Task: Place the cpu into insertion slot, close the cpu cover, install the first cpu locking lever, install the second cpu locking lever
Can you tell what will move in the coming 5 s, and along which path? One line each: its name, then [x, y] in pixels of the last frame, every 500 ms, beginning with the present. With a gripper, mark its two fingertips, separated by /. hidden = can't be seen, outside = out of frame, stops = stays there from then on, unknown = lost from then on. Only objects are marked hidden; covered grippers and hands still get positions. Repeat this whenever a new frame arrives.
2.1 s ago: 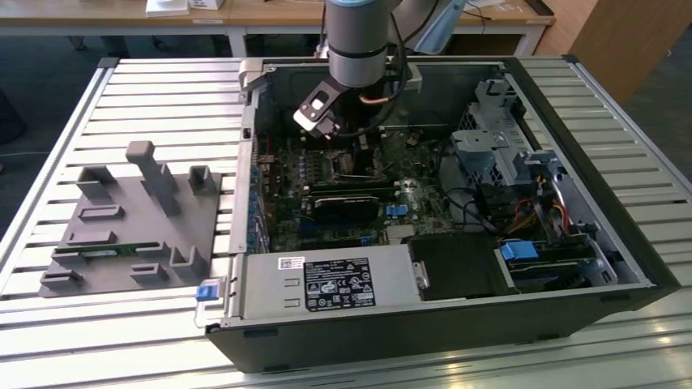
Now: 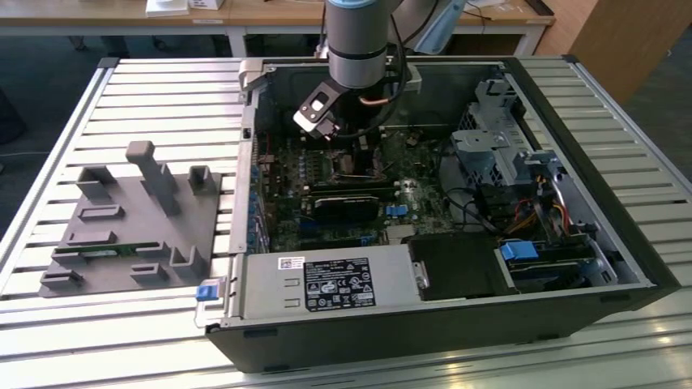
gripper: [358, 180]/[354, 159] [358, 180]/[354, 158] [359, 176]/[354, 155] [358, 174]/[355, 159] [357, 171]/[356, 163] [357, 168]/[356, 165] [357, 167]/[356, 164] [357, 166]/[356, 163] [357, 163]/[357, 163] [357, 160]/[357, 160] [357, 154]/[357, 154]

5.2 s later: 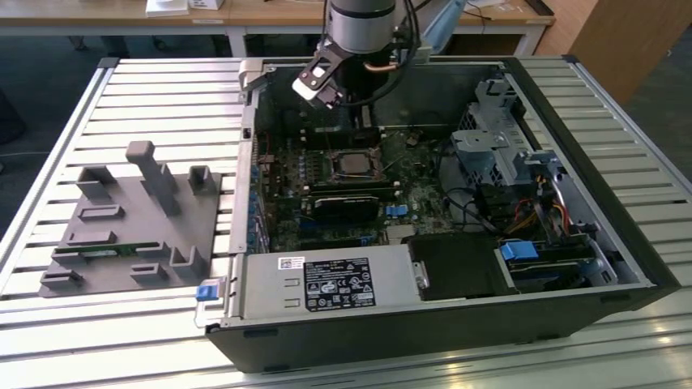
gripper: [358, 151]/[358, 151] [359, 142]/[359, 142] [359, 142]/[359, 141] [361, 145]/[361, 144] [371, 144]/[371, 144] [373, 143]/[373, 143] [381, 143]/[381, 142] [389, 142]/[389, 142] [396, 142]/[396, 142] [404, 142]/[404, 142] [408, 141]/[408, 140]

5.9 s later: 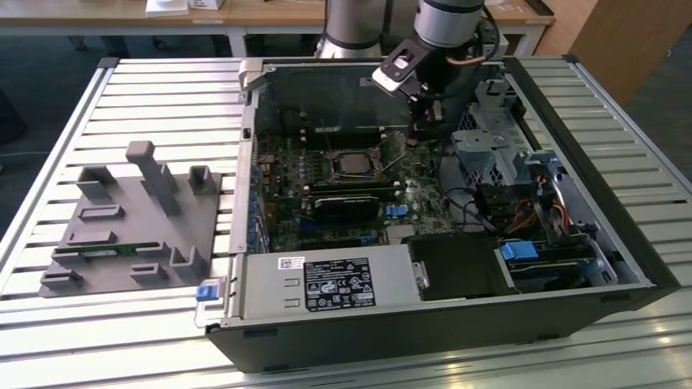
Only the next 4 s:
metal CPU locking lever: [394, 162] [392, 161] [390, 159] [389, 157] [386, 156] [383, 155] [380, 155] stops
gripper: [413, 142]/[413, 142] [412, 146]/[412, 145] [407, 147]/[407, 146] [399, 148]/[399, 147] [392, 149]/[392, 148] [385, 150]/[385, 150] [382, 152]/[382, 151] [380, 154]/[380, 154] [376, 155]/[376, 155]

